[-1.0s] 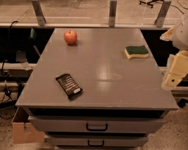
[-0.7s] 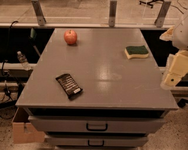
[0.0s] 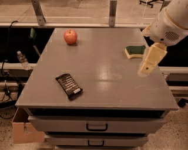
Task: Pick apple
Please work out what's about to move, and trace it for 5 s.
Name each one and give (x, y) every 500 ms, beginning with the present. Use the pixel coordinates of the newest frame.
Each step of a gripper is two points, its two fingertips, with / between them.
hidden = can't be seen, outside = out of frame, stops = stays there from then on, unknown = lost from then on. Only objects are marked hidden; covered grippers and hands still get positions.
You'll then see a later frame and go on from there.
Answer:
robot gripper: (142, 75)/(142, 34) (124, 68)/(130, 30) (107, 60)/(117, 26) (98, 54)/(110, 24) (88, 47)/(103, 22) (79, 43)/(96, 21) (70, 42)/(87, 24) (63, 41)/(79, 27) (60, 40)/(74, 29) (65, 41)/(73, 31) (68, 41)/(73, 32)

